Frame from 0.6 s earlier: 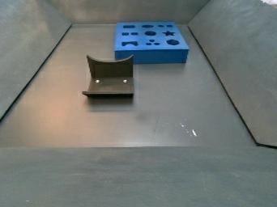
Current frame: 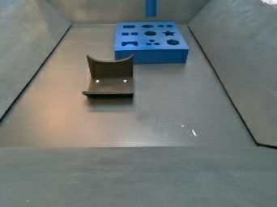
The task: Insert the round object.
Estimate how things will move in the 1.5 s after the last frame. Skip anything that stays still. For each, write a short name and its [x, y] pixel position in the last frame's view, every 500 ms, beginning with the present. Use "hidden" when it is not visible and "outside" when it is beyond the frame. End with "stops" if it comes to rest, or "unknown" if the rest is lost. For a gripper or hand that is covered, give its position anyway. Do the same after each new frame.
blue round peg: [151, 6] [151, 14] [151, 17] [152, 18]

